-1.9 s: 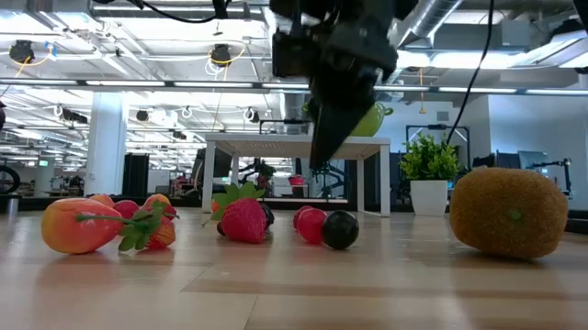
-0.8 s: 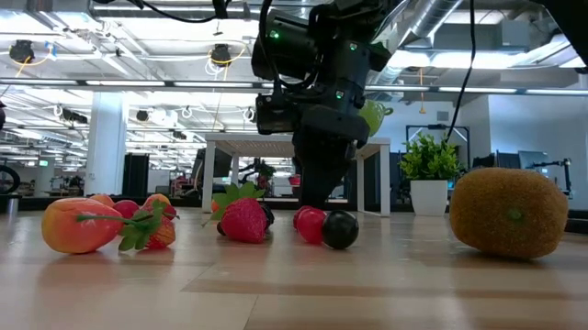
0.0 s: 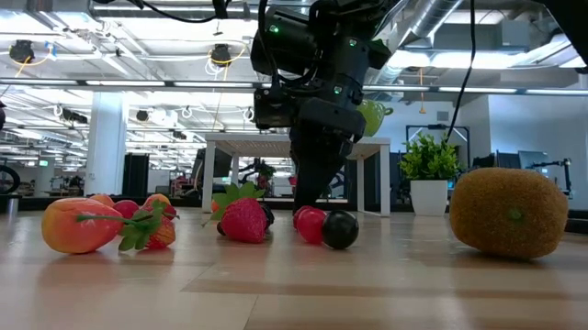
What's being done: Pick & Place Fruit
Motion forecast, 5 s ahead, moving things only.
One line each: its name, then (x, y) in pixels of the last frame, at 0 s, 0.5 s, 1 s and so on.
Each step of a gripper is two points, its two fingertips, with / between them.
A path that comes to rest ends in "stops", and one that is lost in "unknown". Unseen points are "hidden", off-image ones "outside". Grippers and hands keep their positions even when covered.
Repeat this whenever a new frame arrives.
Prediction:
robot's right gripper: (301, 218)/(301, 218) (314, 224)/(312, 224) (312, 227)/(310, 226) (307, 227)/(306, 226) (309, 227)/(308, 226) (308, 226)/(308, 226) (316, 208)/(316, 208) (321, 80)/(321, 82) (348, 92)/(348, 92) (357, 123)/(358, 124) (352, 113)/(355, 115)

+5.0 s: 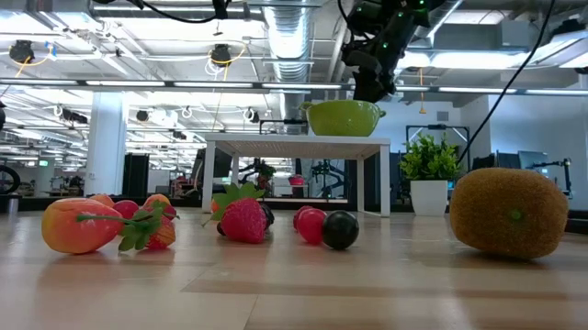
robot's right gripper: (352, 113)/(355, 115) (334, 64)/(335, 70) outside outside (357, 93)/(356, 97) (336, 110)/(336, 113) (315, 142)/(318, 147) (295, 193)/(302, 191) (299, 233)/(307, 224) (307, 232)/(310, 228) (298, 230)/(302, 227)

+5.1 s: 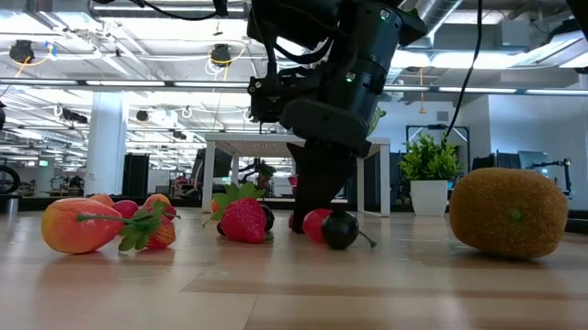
dark red cherry: (301, 220) (306, 156) (322, 38) (349, 66) (361, 90) hidden hidden hidden hidden hidden hidden
robot's right gripper: (299, 230)/(302, 227) (303, 160)/(305, 161) (317, 43)/(320, 47) (343, 79)/(347, 80) (357, 95)/(361, 97) (355, 95)/(362, 98) (327, 61)/(333, 69) (325, 9)/(326, 24) (325, 79)/(322, 91) (338, 197)/(335, 196) (329, 206)/(329, 203)

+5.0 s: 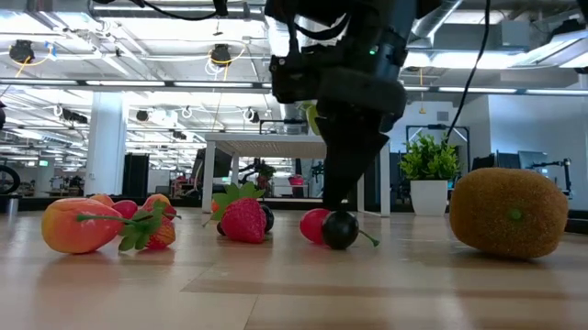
robot's right gripper: (329, 206)/(329, 203) (339, 229)/(339, 224) (336, 231)/(336, 227) (331, 229)/(331, 227) (284, 195)/(288, 195) (304, 51)/(307, 52) (335, 72)/(338, 72) (351, 105)/(354, 105) (352, 106)/(356, 107) (351, 106)/(359, 108) (334, 90)/(342, 95)

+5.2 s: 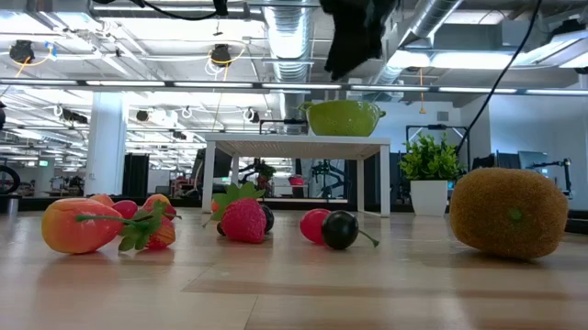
bright red cherry: (317, 226) (317, 226) (317, 226) (317, 226) (331, 226) (340, 225) (340, 225) (335, 223) (339, 224) (340, 225) (323, 209)
black cherry with stem: (341, 230) (341, 230) (341, 230) (341, 230) (401, 228) (435, 226) (424, 226) (435, 226) (423, 226) (426, 226) (421, 226)
robot's right gripper: (327, 72)/(333, 80) outside outside/(326, 31) (309, 123)/(313, 146) (313, 232)/(319, 232) (328, 250)/(333, 244) (348, 256)/(350, 250) (349, 249)/(350, 247) (333, 242)/(336, 240) (333, 241)/(335, 240) (321, 233)/(324, 233)

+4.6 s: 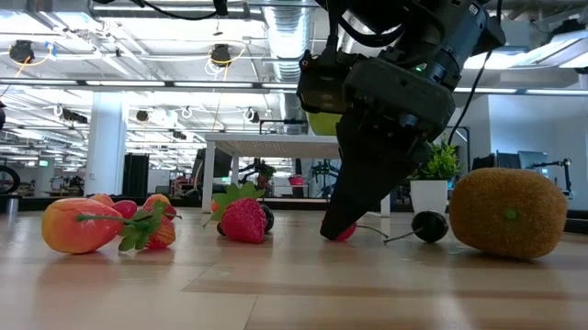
bright red cherry: (340, 225) (319, 205) (277, 107) (309, 96) (340, 85) (349, 88) hidden hidden hidden hidden hidden
robot's right gripper: (333, 241)/(335, 240) (299, 212)/(302, 214) (270, 117)/(272, 118) (311, 75)/(312, 75) (342, 84)/(343, 86) (346, 89)/(349, 92) (344, 82)/(349, 88) (339, 6)/(338, 19) outside (402, 70)/(396, 78) (430, 153)/(416, 155)

